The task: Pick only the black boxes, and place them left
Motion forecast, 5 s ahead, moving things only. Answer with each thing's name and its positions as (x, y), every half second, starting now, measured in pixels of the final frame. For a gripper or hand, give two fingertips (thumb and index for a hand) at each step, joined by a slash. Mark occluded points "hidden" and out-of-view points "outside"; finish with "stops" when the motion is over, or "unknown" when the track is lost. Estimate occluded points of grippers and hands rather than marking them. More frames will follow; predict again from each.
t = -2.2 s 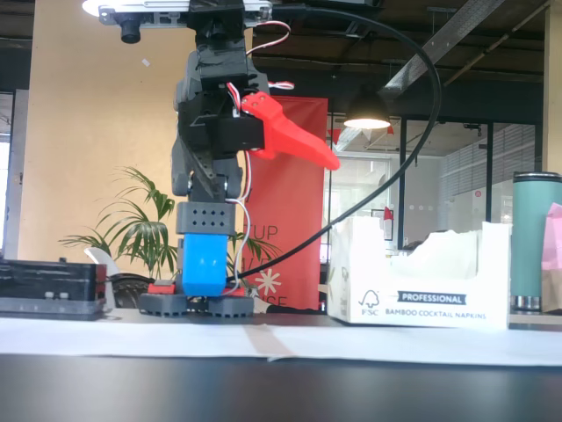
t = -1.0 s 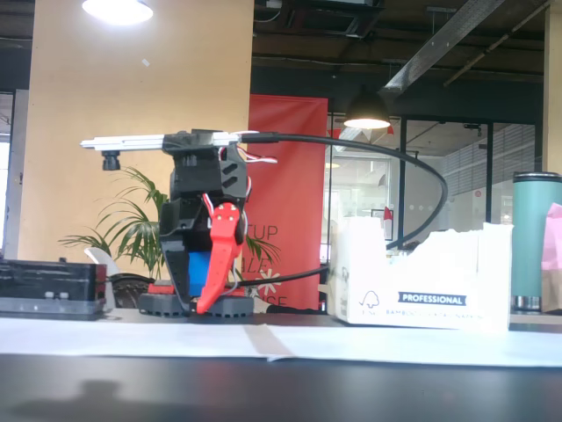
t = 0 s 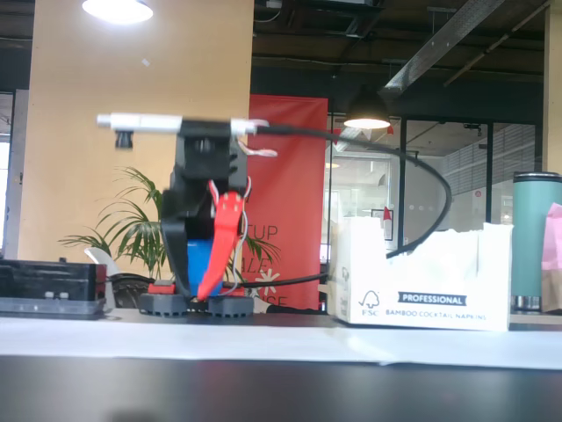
small black and white box: hidden hidden hidden (44, 282) (95, 283) (140, 285) (214, 258) (339, 189) (423, 156) (440, 199) (443, 250)
black and white box with printed text: hidden hidden hidden hidden hidden hidden hidden (14, 288) (51, 289) (92, 290) (132, 292)
yellow block: hidden hidden hidden (50, 321) (115, 323) (177, 325) (234, 327) (288, 330) (334, 332) (376, 334) (414, 335)
gripper: (194, 304)/(194, 304) (192, 182)/(240, 182) (144, 103)/(245, 108) (50, 115)/(181, 141) outside/(125, 238) (115, 296)/(249, 306) (203, 336)/(243, 337) (341, 225)/(378, 218) (424, 189)/(456, 180) (422, 239)/(450, 237) (421, 249)/(490, 251)

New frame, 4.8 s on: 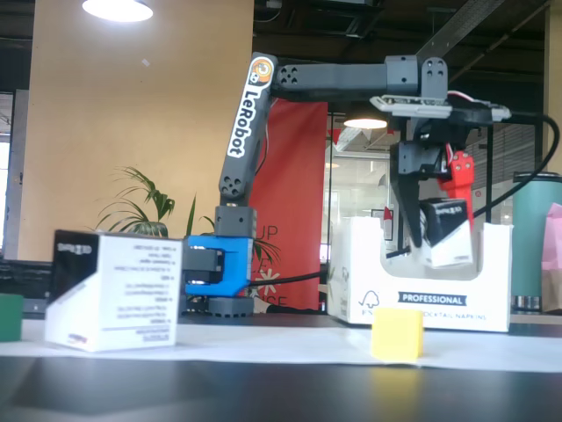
small black and white box: (445, 232) (440, 277) (439, 286) (439, 286) (436, 286) (438, 286) (438, 286) (437, 286) (435, 287) (439, 287) (441, 285)
black and white box with printed text: (114, 291) (159, 293) (211, 295) (253, 296) (291, 298) (309, 295) (366, 239) (425, 114) (399, 115) (389, 179) hidden
black and white box with logo: hidden hidden hidden hidden hidden (15, 279) (47, 280) (97, 282) (135, 283) (173, 284) (205, 286)
yellow block: (397, 334) (439, 336) (488, 338) (528, 339) (559, 339) hidden hidden hidden hidden hidden hidden
green block: (3, 318) (36, 319) (86, 320) (127, 322) (173, 323) (223, 324) (276, 326) (335, 329) (379, 331) (424, 332) (458, 333)
orange block: hidden hidden hidden hidden hidden hidden (2, 320) (48, 322) (97, 324) (148, 324) (185, 326)
gripper: (424, 257)/(462, 257) (419, 219)/(485, 215) (366, 165)/(466, 145) (275, 180)/(400, 165) (265, 220)/(409, 213) (281, 339)/(403, 349) (357, 307)/(406, 307) (418, 167)/(455, 158) (389, 159)/(418, 149) (374, 217)/(403, 210) (408, 231)/(480, 218)

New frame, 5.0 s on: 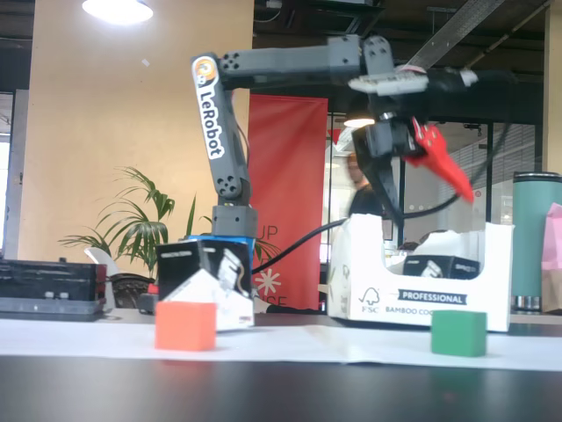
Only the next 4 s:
black and white box with logo: (205, 286) (236, 288) (273, 289) (302, 290) (329, 269) (356, 232) (426, 166) (376, 236) (369, 269)
green block: (458, 333) (493, 335) (536, 336) (558, 337) hidden hidden hidden hidden hidden
orange block: (185, 326) (224, 327) (272, 329) (309, 330) (350, 332) (397, 334) (465, 336) (518, 337) (554, 339)
hand on the left: outside outside outside outside outside (42, 271)/(40, 288) (17, 272)/(13, 290) (7, 274)/(3, 292) (7, 274)/(3, 292)
hand on the right: outside outside outside (51, 262)/(42, 280) (124, 240)/(119, 267) (245, 204)/(246, 247) (270, 206)/(263, 209) (278, 214)/(262, 209) (274, 208)/(262, 205)
gripper: (408, 231)/(480, 218) (340, 72)/(418, 38) (214, 94)/(327, 41) (242, 199)/(362, 202) (278, 277)/(413, 300) (324, 318)/(359, 325) (438, 173)/(466, 164) (357, 248)/(381, 248) (342, 179)/(418, 159)

